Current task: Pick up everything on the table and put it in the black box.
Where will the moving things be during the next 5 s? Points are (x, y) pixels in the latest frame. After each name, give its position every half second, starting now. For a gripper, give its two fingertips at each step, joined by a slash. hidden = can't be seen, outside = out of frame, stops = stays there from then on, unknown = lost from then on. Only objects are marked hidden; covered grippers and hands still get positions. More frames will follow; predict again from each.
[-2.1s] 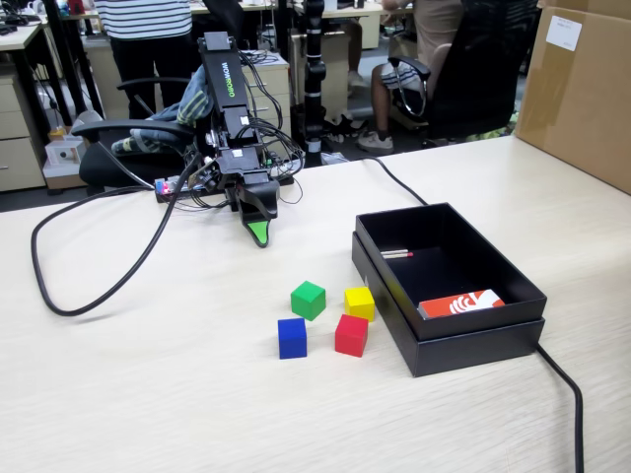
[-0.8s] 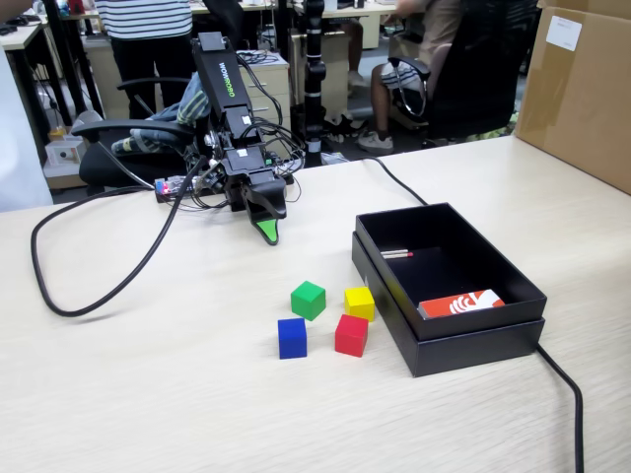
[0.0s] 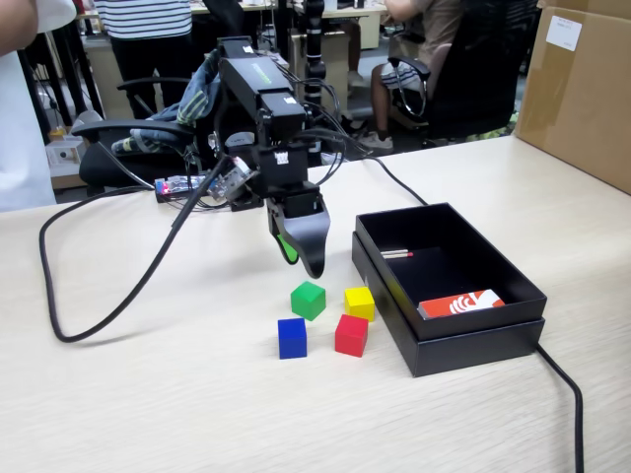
green cube: (309, 301) (309, 301) (325, 227) (423, 224) (431, 260) stops
blue cube: (292, 338) (292, 338) (292, 338) (292, 338) (292, 338) (292, 338) (292, 338) (292, 338) (313, 244) (409, 217) (410, 271)
black robot gripper: (293, 263)/(315, 277) (295, 292)/(318, 313) (313, 232)/(331, 244) (412, 226)/(440, 221) (409, 236)/(449, 231) (295, 218)/(313, 214) (281, 298)/(295, 319) (283, 328)/(296, 355) (305, 246)/(317, 264) (398, 220)/(427, 218) (395, 260)/(425, 282)

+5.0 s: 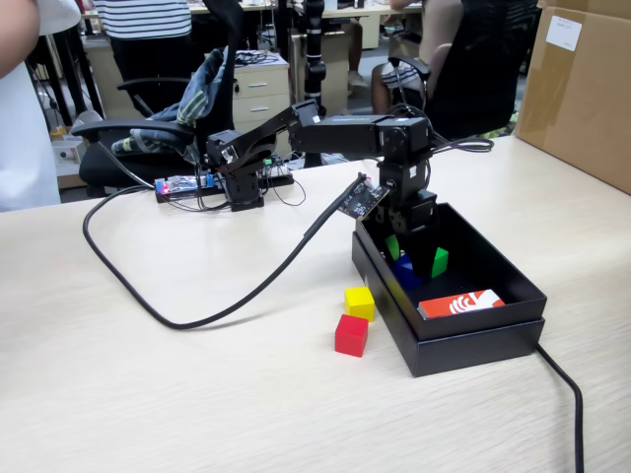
red cube: (351, 335) (351, 335) (351, 335) (349, 322) (360, 255) (431, 200) (431, 237) (431, 239) stops
yellow cube: (360, 305) (360, 305) (360, 305) hidden (360, 305) (360, 305) (360, 305) (360, 305) (360, 305) (372, 286) (393, 254)
black robot gripper: (395, 260)/(425, 282) (339, 241)/(372, 243) (326, 305)/(362, 320) (332, 316)/(364, 333) (347, 260)/(369, 270) (418, 208)/(445, 207) (412, 241)/(441, 235) (386, 263)/(413, 270) (359, 286)/(386, 304) (361, 278)/(387, 300) (381, 249)/(407, 269)

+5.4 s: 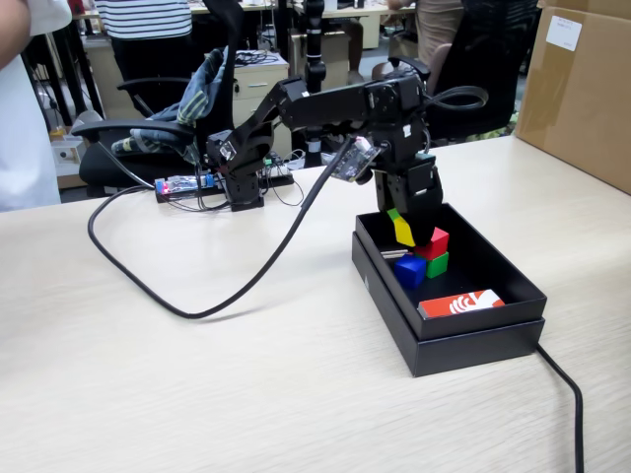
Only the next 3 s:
yellow cube: (410, 229) (412, 241) (413, 250) stops
black robot gripper: (397, 227)/(423, 244) (350, 175)/(370, 160) (306, 146)/(322, 110) (280, 214)/(291, 195) (272, 244)/(279, 224) (274, 244)/(280, 219) (274, 244)/(281, 217)

